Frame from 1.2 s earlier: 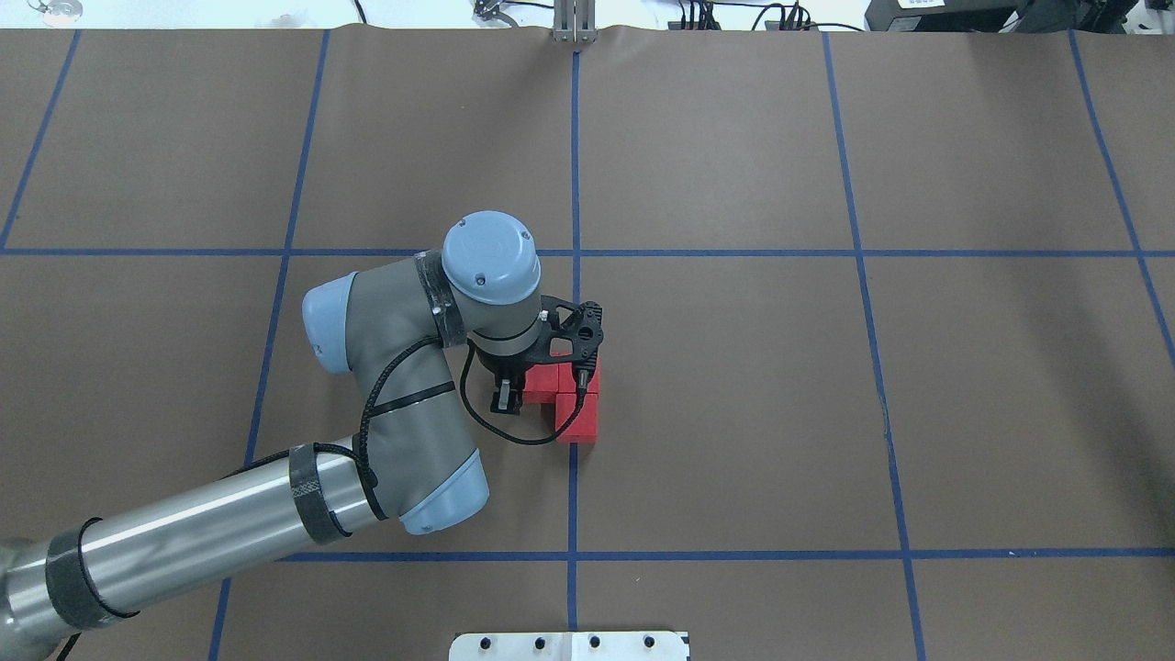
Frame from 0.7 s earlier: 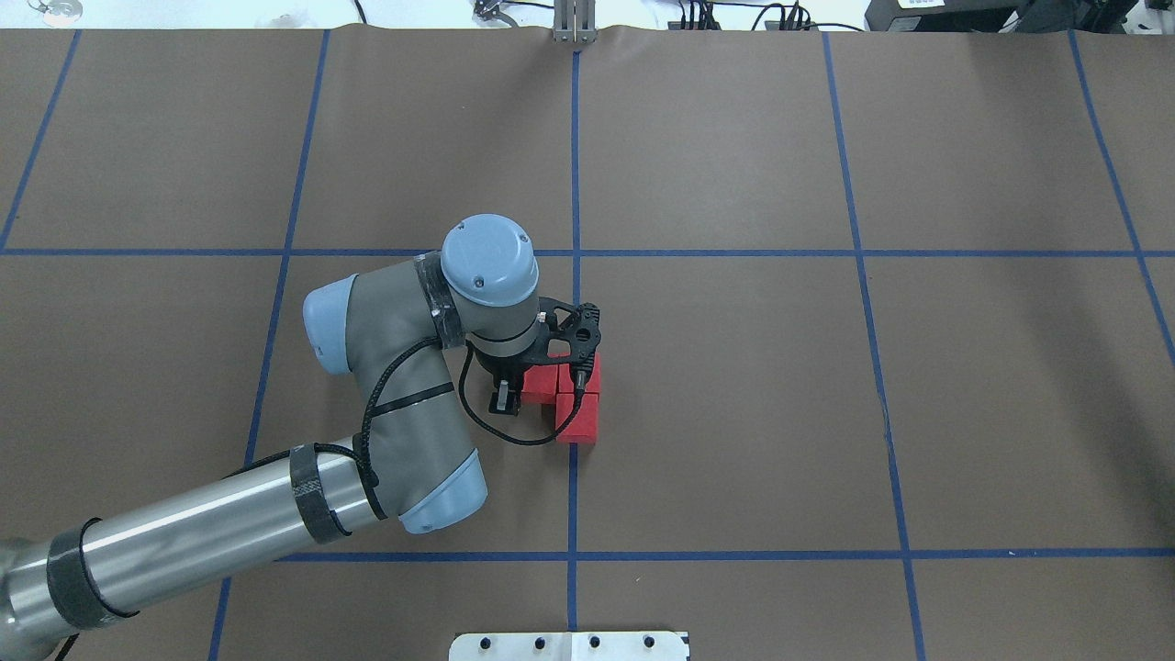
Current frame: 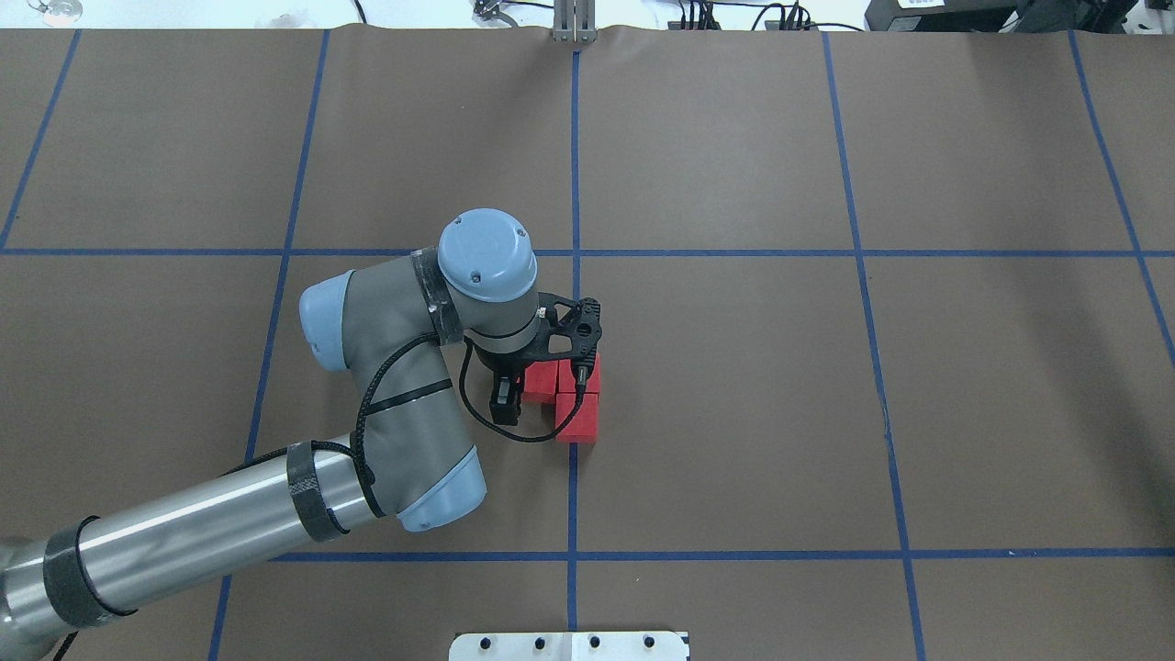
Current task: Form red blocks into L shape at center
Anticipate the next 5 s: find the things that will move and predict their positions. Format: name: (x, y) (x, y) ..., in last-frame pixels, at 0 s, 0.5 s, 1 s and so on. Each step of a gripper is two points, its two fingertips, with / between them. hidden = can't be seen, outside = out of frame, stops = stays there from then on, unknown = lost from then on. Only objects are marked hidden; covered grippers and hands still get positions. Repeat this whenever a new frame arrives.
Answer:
robot's left gripper: (523, 349)/(514, 411) (532, 340)/(522, 406) (516, 289)/(513, 361) (390, 211)/(423, 273) (152, 202)/(216, 234) outside outside outside stops

